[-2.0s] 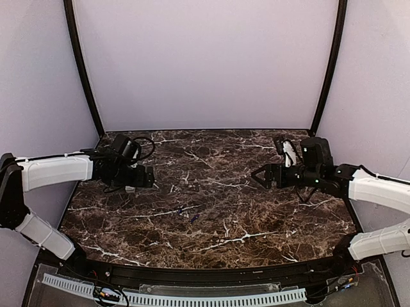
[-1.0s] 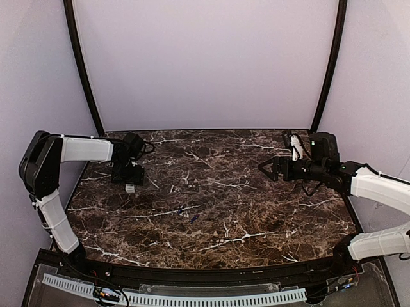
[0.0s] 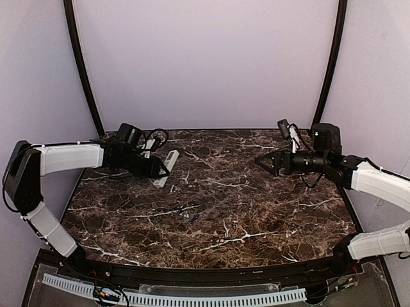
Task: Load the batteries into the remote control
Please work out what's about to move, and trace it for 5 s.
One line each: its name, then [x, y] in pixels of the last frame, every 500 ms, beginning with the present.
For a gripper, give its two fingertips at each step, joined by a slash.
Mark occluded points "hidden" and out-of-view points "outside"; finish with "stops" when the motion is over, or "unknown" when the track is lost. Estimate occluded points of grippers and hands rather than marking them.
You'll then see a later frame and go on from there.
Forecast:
white remote control: [166, 169] [198, 166] [220, 164] [225, 164] [228, 165] [230, 166] [232, 164] [234, 163] [237, 161] [243, 156] [245, 149]
robot's left gripper: [162, 175]/[168, 174] [212, 181]/[212, 184] [216, 170]/[212, 173] [221, 171]/[220, 174] [225, 176]/[224, 178] [223, 169]/[225, 175] [210, 158]/[222, 175] [218, 170]/[226, 182] [222, 173]/[225, 177] [226, 169]/[228, 173] [232, 171]/[233, 174]
robot's right gripper: [255, 161]/[268, 155] [247, 152]/[245, 144] [256, 147]/[249, 139] [241, 148]/[239, 146] [236, 151]/[235, 150] [236, 148]/[237, 148] [241, 145]/[245, 148] [242, 145]/[246, 148] [242, 143]/[247, 147] [264, 138]/[264, 131] [271, 145]/[261, 133]

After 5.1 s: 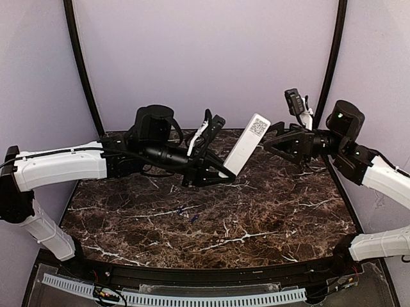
white remote control: [245, 147] [247, 154] [247, 151] [259, 142] [260, 151] [257, 155] [255, 157] [255, 156] [256, 154] [258, 154] [262, 154]
white battery cover: [233, 166] [236, 171] [235, 168] [245, 156] [246, 161] [242, 165] [240, 168] [240, 166] [237, 166] [226, 175] [224, 190]
robot's left gripper: [234, 174]/[234, 178] [237, 182]/[237, 185] [234, 176]/[237, 184] [223, 166]/[229, 165] [233, 167]/[236, 162] [236, 170]/[238, 167] [238, 171]/[241, 168] [240, 168]/[241, 167] [240, 167]/[240, 166] [239, 170]/[239, 168] [235, 173]/[236, 171]
robot's right gripper: [264, 146]/[254, 136] [251, 145]/[247, 141] [248, 141]/[247, 140] [264, 133]/[265, 133] [265, 141]/[266, 142] [261, 147]/[262, 148] [260, 148]/[260, 150] [261, 146]/[261, 147] [263, 143]/[263, 145] [263, 145]/[264, 146] [268, 144]/[269, 145]

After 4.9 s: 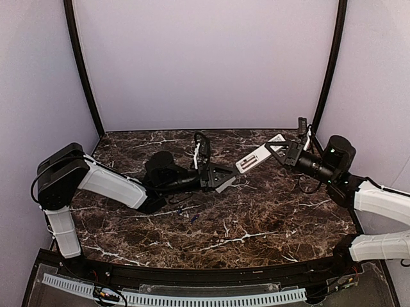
white remote control: [261, 153] [264, 157] [266, 163] [265, 171] [263, 178] [261, 184] [257, 188] [253, 193] [250, 197] [246, 201] [240, 201]
white battery cover: [225, 184] [222, 206] [220, 223] stops
small blue battery: [180, 210] [180, 210] [180, 210] [180, 210] [180, 210] [181, 209] [182, 208] [183, 207] [195, 205] [212, 203] [218, 211]
robot's left gripper: [236, 174]/[237, 172] [226, 178]/[228, 177] [188, 177]/[201, 180] [166, 195]/[180, 201] [168, 205]/[176, 208] [175, 206]/[182, 209] [177, 208]/[181, 210] [178, 209]/[180, 209] [206, 199]/[208, 200] [213, 202]/[214, 203] [217, 214]/[218, 215]
robot's right gripper: [266, 144]/[267, 146] [274, 145]/[276, 147] [270, 154]/[271, 154] [267, 166]/[266, 166] [266, 170]/[266, 169] [264, 172]/[264, 171] [260, 180]/[260, 181] [256, 184]/[257, 185] [252, 189]/[253, 191] [248, 192]/[249, 194] [241, 193]/[242, 195]

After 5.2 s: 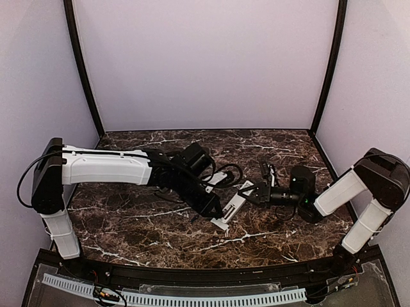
white remote control: [238, 201] [232, 206] [230, 208] [227, 212] [227, 214] [227, 216] stops
small blue battery: [220, 215] [217, 220] [215, 221] [215, 223] [216, 225] [216, 225] [216, 225] [216, 225] [216, 227] stops
robot's left gripper: [220, 216]/[221, 216] [216, 220]/[218, 221] [215, 220]/[216, 221] [216, 223]/[217, 224] [217, 224]/[218, 225] [217, 224]/[218, 225] [215, 224]/[216, 225] [215, 225]/[216, 226] [215, 226]/[216, 227] [216, 229]/[218, 230] [217, 228]/[219, 230]
robot's right gripper: [238, 193]/[239, 194] [233, 198]/[234, 200] [231, 199]/[232, 201] [230, 202]/[231, 204] [230, 205]/[231, 208] [230, 206]/[231, 208] stops

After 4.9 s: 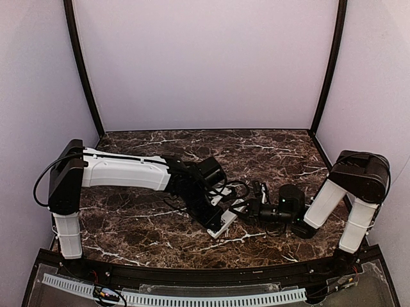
white remote control: [227, 218] [229, 217] [231, 212] [231, 211] [231, 211] [231, 210] [231, 209] [231, 208] stops
small blue battery: [217, 228] [218, 228] [220, 223] [219, 222] [219, 222] [219, 221] [219, 221] [218, 220] [218, 220] [218, 218] [217, 217]
robot's left gripper: [217, 229]/[219, 230] [220, 227]/[221, 228] [220, 222]/[221, 223] [218, 219]/[220, 221] [218, 220]/[220, 221] [219, 220]/[221, 221] [219, 220]/[221, 222] [218, 222]/[220, 223] [217, 221]/[222, 223] [218, 215]/[225, 220] [217, 209]/[226, 215]
robot's right gripper: [229, 209]/[231, 211] [231, 208]/[233, 210] [233, 203]/[234, 205] [234, 202]/[235, 204] [234, 202]/[235, 204] [233, 200]/[234, 202] [233, 199]/[234, 201] [233, 199]/[234, 200] [234, 198]/[234, 200] [234, 196]/[235, 198] [235, 194]/[235, 197]

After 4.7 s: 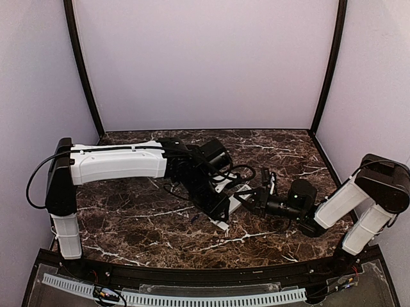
robot's left gripper: [217, 214]/[226, 219] [216, 205]/[225, 211] [196, 185]/[208, 199] [198, 202]/[208, 218] [205, 204]/[214, 218] [206, 205]/[213, 217] stops

